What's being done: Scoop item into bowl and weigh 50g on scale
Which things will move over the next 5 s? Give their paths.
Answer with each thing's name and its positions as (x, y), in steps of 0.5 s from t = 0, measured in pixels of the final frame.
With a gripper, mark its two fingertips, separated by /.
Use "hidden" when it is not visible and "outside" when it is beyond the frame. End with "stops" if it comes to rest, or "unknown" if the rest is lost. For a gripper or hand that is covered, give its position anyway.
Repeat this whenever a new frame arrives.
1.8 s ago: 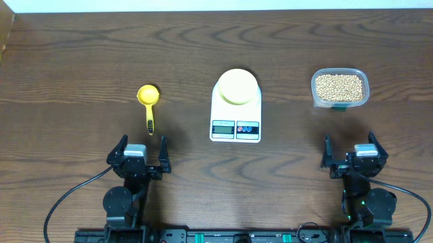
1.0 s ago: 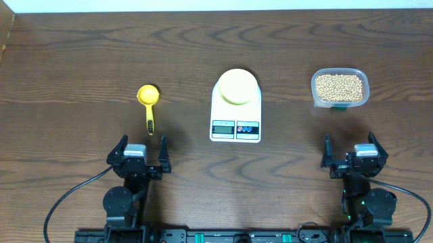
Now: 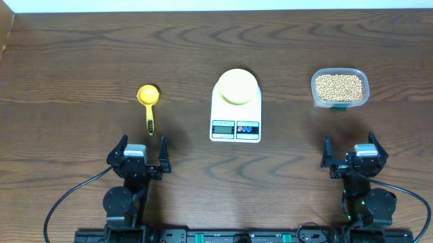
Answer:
robot's left gripper: (128, 136)/(164, 138) (128, 136)/(164, 138) (128, 136)/(164, 138) (128, 136)/(164, 138) (128, 136)/(164, 138) (128, 136)/(164, 138) (128, 136)/(163, 138) (128, 135)/(163, 137) (128, 136)/(164, 138) (128, 132)/(164, 135) (125, 111)/(161, 113)

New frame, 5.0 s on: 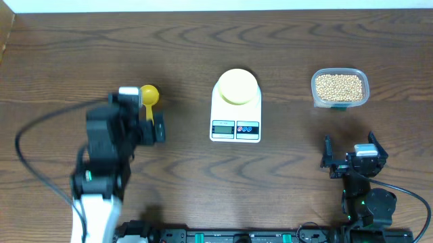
yellow measuring scoop: (149, 105) (149, 105) (149, 105) (149, 105) (149, 105) (148, 105) (145, 98) (139, 82) (134, 71) (136, 70) (146, 71)
robot's left gripper: (125, 111)/(161, 113) (128, 72)/(163, 75) (120, 83)/(146, 83) (132, 96)/(146, 95) (136, 95)/(144, 94) (137, 96)/(143, 95) (141, 96)/(142, 96) (123, 66)/(124, 65) (120, 69)/(121, 69) (124, 71)/(125, 70) (134, 70)/(135, 69)

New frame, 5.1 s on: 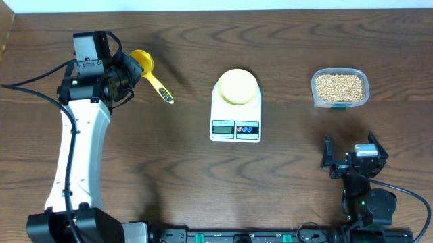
yellow measuring scoop: (147, 71) (150, 73) (164, 72) (165, 75) (167, 81) (171, 82) (179, 79) (188, 76) (196, 72) (206, 72) (217, 71)
robot's left gripper: (134, 70)/(135, 69) (139, 77)/(139, 76) (151, 77)/(151, 76) (154, 79)/(154, 78) (154, 87)/(155, 86) (160, 87)/(161, 86) (166, 84)/(166, 83) (168, 84)/(169, 83) (183, 79)/(183, 77) (188, 75)/(188, 74) (203, 76)/(203, 75)
robot's right gripper: (327, 136)/(367, 134) (327, 136)/(367, 134) (327, 136)/(367, 134) (327, 136)/(367, 134) (327, 136)/(367, 134) (327, 136)/(367, 134) (309, 140)/(345, 127) (298, 130)/(323, 108) (260, 89)/(270, 75) (233, 84)/(241, 75) (230, 75)/(237, 75)

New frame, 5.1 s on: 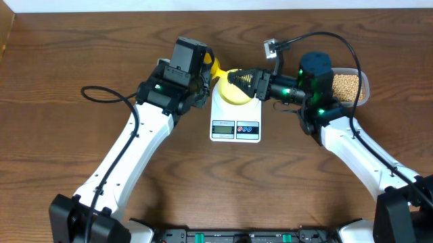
yellow measuring scoop: (219, 71) (222, 72) (224, 73) (227, 74) (245, 72) (273, 73) (311, 73) (318, 83) (318, 80) stops
robot's left gripper: (205, 77)/(205, 76) (211, 79)/(211, 78) (212, 80)/(212, 78) (209, 91)/(214, 71) (198, 86)/(216, 67) (187, 83)/(215, 80) (189, 93)/(217, 92) (215, 105)/(229, 107) (243, 127)/(244, 128) (245, 132)/(246, 132) (247, 129)/(249, 129)
robot's right gripper: (229, 76)/(235, 76) (231, 74)/(234, 75) (231, 75)/(234, 75) (234, 76)/(234, 76) (255, 73)/(255, 73) (277, 73)/(277, 73) (319, 77)/(319, 77) (322, 86)/(322, 86) (322, 81)/(322, 81) stops

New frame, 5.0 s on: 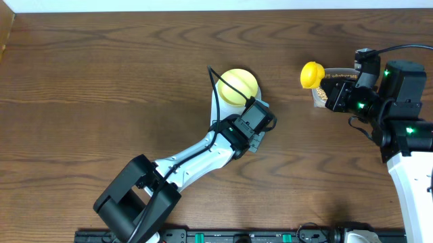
robot's left gripper: (247, 129)/(249, 129) (242, 125)/(243, 126) (239, 123)/(240, 123) (238, 126)/(239, 127) (240, 128)/(241, 128) (241, 129)/(242, 129) (242, 127)/(243, 127) (242, 127)/(243, 127) (237, 126)/(238, 127) (238, 133)/(239, 133) (242, 119)/(243, 120)

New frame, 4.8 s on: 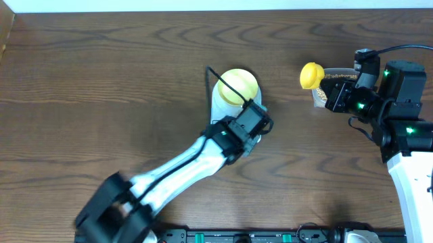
yellow measuring scoop: (319, 80) (317, 81) (315, 83) (316, 81) (315, 80) (325, 75) (355, 67) (353, 64) (344, 71) (338, 74) (338, 76)
robot's left gripper: (240, 130)/(241, 130) (239, 116)/(241, 117) (237, 109)/(240, 110) (197, 96)/(211, 103) (173, 105)/(205, 118) (172, 106)/(205, 119) (172, 106)/(205, 119) (172, 106)/(205, 119) (172, 106)/(205, 119) (172, 106)/(205, 119) (180, 104)/(211, 120)
robot's right gripper: (322, 82)/(322, 82) (319, 87)/(319, 87) (319, 86)/(319, 86) (320, 84)/(320, 84) (320, 83)/(320, 83) (329, 78)/(329, 78) (357, 69)/(357, 69) (354, 65)/(354, 65) (345, 74)/(345, 74) (339, 76)/(339, 76) (340, 78)/(340, 78)

